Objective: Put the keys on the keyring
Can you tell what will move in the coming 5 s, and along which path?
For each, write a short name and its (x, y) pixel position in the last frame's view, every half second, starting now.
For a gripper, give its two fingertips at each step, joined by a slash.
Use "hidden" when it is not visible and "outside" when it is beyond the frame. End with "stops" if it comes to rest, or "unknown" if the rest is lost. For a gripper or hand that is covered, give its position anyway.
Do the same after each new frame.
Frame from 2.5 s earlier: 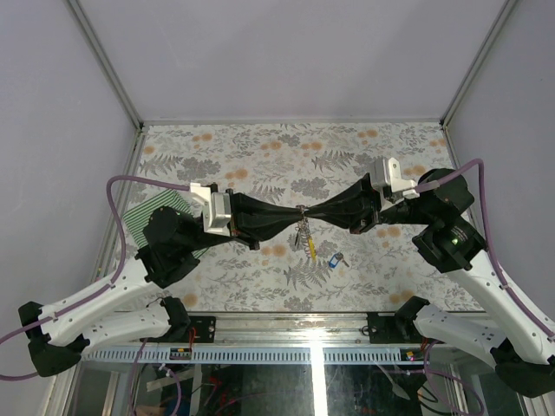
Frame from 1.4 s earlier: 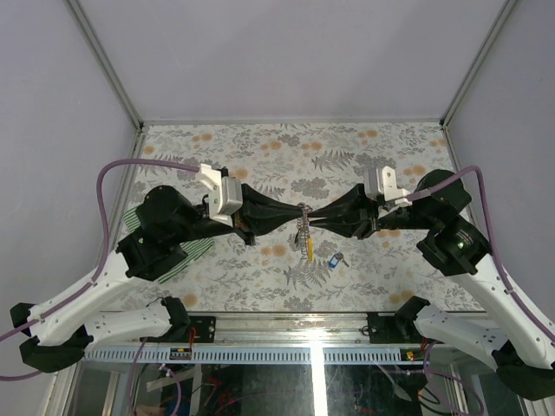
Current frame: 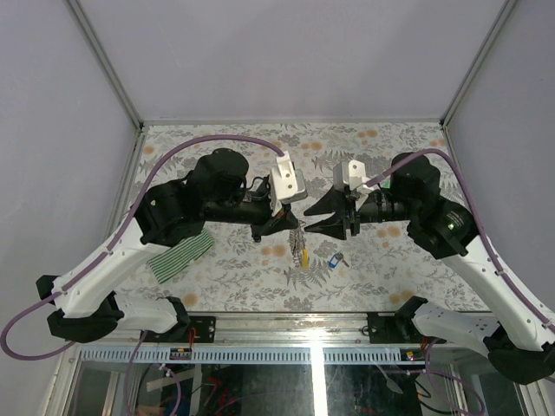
metal keyring with chain: (297, 243) (297, 243) (299, 241) (300, 237) (299, 231) (299, 227) (300, 232) (300, 236) (291, 249) (289, 248) (287, 238)
key with yellow tag: (304, 256) (300, 257) (302, 256) (306, 253) (307, 249) (308, 246) (311, 250) (307, 253) (297, 265) (296, 262) (294, 253)
black-headed key: (291, 250) (291, 249) (293, 248) (295, 245) (297, 242) (298, 239) (299, 241) (299, 244) (285, 255) (284, 254) (284, 246)
robot's left gripper: (299, 223)/(299, 224) (298, 224)/(298, 224) (288, 215)/(290, 225) (288, 208)/(290, 218) (294, 206)/(295, 216) (302, 207)/(303, 216) (307, 210)/(307, 212) (303, 216)/(303, 217) (289, 235)/(289, 235) (290, 232)/(290, 233) (292, 224)/(292, 225)
robot's right gripper: (304, 228)/(304, 214) (300, 224)/(300, 223) (301, 221)/(301, 221) (305, 211)/(305, 211) (309, 206)/(309, 206) (307, 207)/(307, 207) (307, 210)/(307, 210) (317, 220)/(317, 208) (320, 228)/(321, 216) (312, 223)/(314, 212) (315, 212)/(321, 196)

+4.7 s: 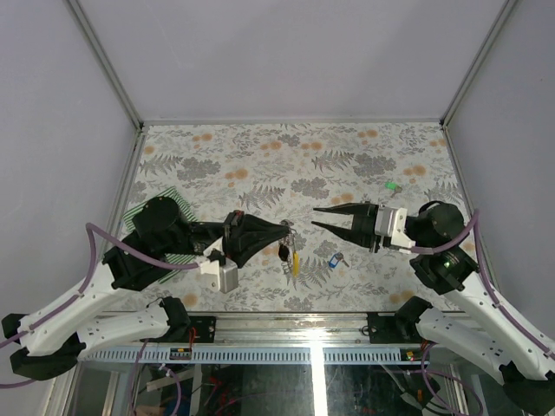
metal keyring with chain: (288, 247) (287, 231) (287, 236) (287, 241) (285, 242) (285, 243) (283, 242) (284, 241) (285, 239) (285, 232) (286, 229)
key with yellow tag: (295, 261) (294, 245) (298, 245) (300, 245) (299, 247) (296, 249) (295, 248) (296, 247) (297, 245) (297, 238) (298, 236)
black-headed key: (284, 254) (284, 238) (286, 242) (288, 244) (287, 246) (284, 247) (284, 244) (284, 244) (285, 243) (286, 235) (288, 232)
key with blue tag: (337, 260) (337, 260) (337, 260) (337, 260) (337, 260) (337, 260) (337, 260) (333, 242) (327, 225) (315, 217) (305, 216)
robot's left gripper: (291, 232)/(291, 232) (289, 217)/(289, 217) (282, 215)/(282, 215) (286, 225)/(286, 226) (284, 226)/(284, 226) (283, 226)/(284, 226) (282, 225)/(282, 226) (283, 226)/(283, 226) (284, 221)/(284, 221) (286, 209)/(287, 209) (288, 210)/(288, 210)
robot's right gripper: (312, 220)/(314, 209) (322, 217)/(331, 207) (331, 246)/(344, 246) (338, 252)/(349, 254) (337, 253)/(344, 254) (338, 253)/(342, 254) (340, 253)/(340, 253) (339, 246)/(339, 246) (333, 220)/(333, 220) (323, 211)/(323, 211) (308, 211)/(308, 211)

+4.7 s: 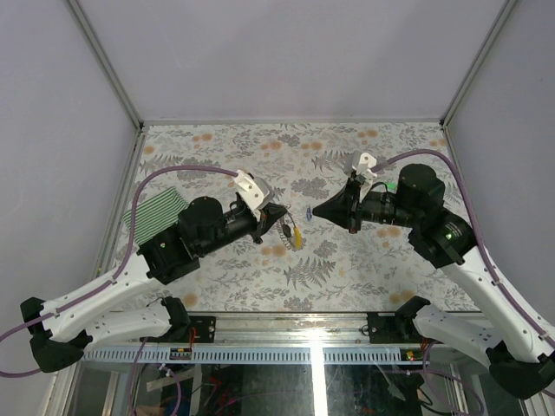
metal keyring with chain: (285, 228) (287, 231) (290, 230) (288, 230) (289, 231) (290, 231) (290, 231) (289, 231) (289, 231) (289, 236) (286, 243)
key with yellow tag: (297, 235) (299, 237) (300, 239) (299, 240) (302, 239) (304, 238) (303, 238) (302, 239) (301, 241) (297, 249) (294, 258)
black-headed key: (287, 231) (288, 232) (288, 235) (288, 235) (289, 235) (290, 235) (291, 235) (291, 236) (291, 238) (287, 243) (283, 250)
key with blue tag: (310, 213) (300, 218) (297, 218) (295, 215) (295, 214) (295, 213) (295, 215) (295, 217) (293, 222) (292, 229) (292, 236)
robot's left gripper: (287, 209)/(287, 209) (289, 211)/(289, 211) (290, 212)/(290, 213) (290, 213)/(290, 213) (291, 214)/(291, 214) (291, 214)/(292, 214) (292, 214)/(292, 215) (292, 215)/(292, 215) (292, 216)/(292, 216) (287, 220)/(287, 220) (287, 225)/(287, 225)
robot's right gripper: (313, 210)/(313, 210) (302, 213)/(302, 213) (298, 213)/(298, 213) (298, 210)/(298, 210) (298, 208)/(298, 208) (299, 208)/(299, 208) (298, 208)/(298, 208) (299, 210)/(299, 210) (295, 213)/(296, 210) (311, 217)/(315, 201) (301, 227)/(301, 208)

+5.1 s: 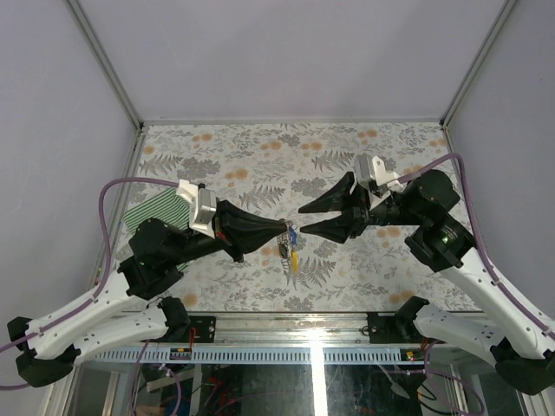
metal keyring with chain: (284, 244) (291, 245) (293, 247) (294, 246) (296, 244) (303, 246) (298, 258) (299, 268) (295, 269) (294, 260) (292, 248)
key with yellow tag: (294, 259) (300, 262) (302, 263) (300, 262) (300, 261) (304, 261) (296, 273) (293, 280) (300, 281) (298, 274) (292, 263)
black-headed key: (283, 251) (289, 256) (290, 255) (291, 253) (293, 251) (299, 254) (290, 267) (290, 270) (290, 273) (289, 266) (287, 253)
key with blue tag: (292, 237) (296, 240) (298, 242) (302, 240) (306, 238) (312, 240) (307, 252) (306, 258) (306, 259) (301, 252) (295, 243)
robot's left gripper: (288, 226)/(288, 226) (292, 229)/(292, 229) (293, 230)/(293, 230) (293, 229)/(293, 230) (283, 218)/(285, 230) (292, 227)/(295, 238) (293, 233)/(295, 243) (299, 244)/(300, 253) (302, 250)/(302, 251) (301, 247)/(301, 248) (293, 232)/(293, 232)
robot's right gripper: (300, 228)/(299, 210) (297, 232)/(294, 218) (295, 230)/(294, 222) (294, 228)/(294, 228) (303, 225)/(303, 225) (308, 230)/(308, 230) (305, 242)/(305, 242) (302, 248)/(302, 248) (301, 249)/(301, 249) (300, 248)/(300, 243) (297, 227)/(303, 215)

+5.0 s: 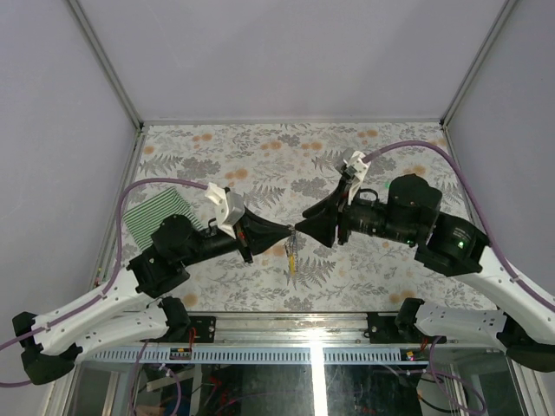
robot's right gripper: (295, 224)/(302, 213) (294, 218)/(301, 211) (292, 221)/(297, 213) (289, 223)/(292, 218) (291, 221)/(291, 221) (293, 221)/(293, 221) (293, 221)/(293, 221) (292, 224)/(296, 219) (304, 224)/(310, 209) (297, 231)/(303, 213) (301, 223)/(303, 205)

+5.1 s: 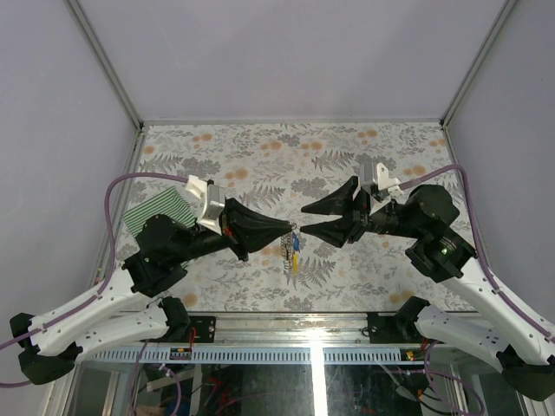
metal keyring with chain: (288, 245) (290, 250) (294, 248) (300, 245) (306, 241) (305, 250) (299, 258) (301, 261) stops
key with yellow tag: (295, 261) (292, 269) (296, 267) (302, 265) (308, 263) (304, 269) (298, 278) (303, 278) stops
black-headed key: (285, 253) (283, 257) (288, 256) (293, 254) (299, 251) (298, 259) (295, 267) (297, 267) (296, 269) (290, 272) (290, 272)
key with blue tag: (296, 244) (296, 246) (300, 246) (306, 245) (311, 244) (311, 248) (307, 255) stops
robot's left gripper: (293, 226)/(293, 226) (294, 233)/(294, 233) (295, 233)/(295, 234) (295, 233)/(295, 233) (284, 214)/(287, 226) (287, 221)/(292, 236) (293, 235)/(296, 250) (302, 243)/(303, 253) (303, 246)/(304, 251) (304, 249)/(304, 249) (300, 242)/(300, 243)
robot's right gripper: (301, 226)/(302, 209) (301, 236)/(300, 223) (296, 236)/(294, 226) (295, 234)/(295, 234) (308, 228)/(308, 228) (309, 237)/(309, 237) (303, 244)/(303, 244) (303, 250)/(303, 250) (303, 250)/(303, 250) (303, 249)/(303, 249) (300, 244)/(300, 242)

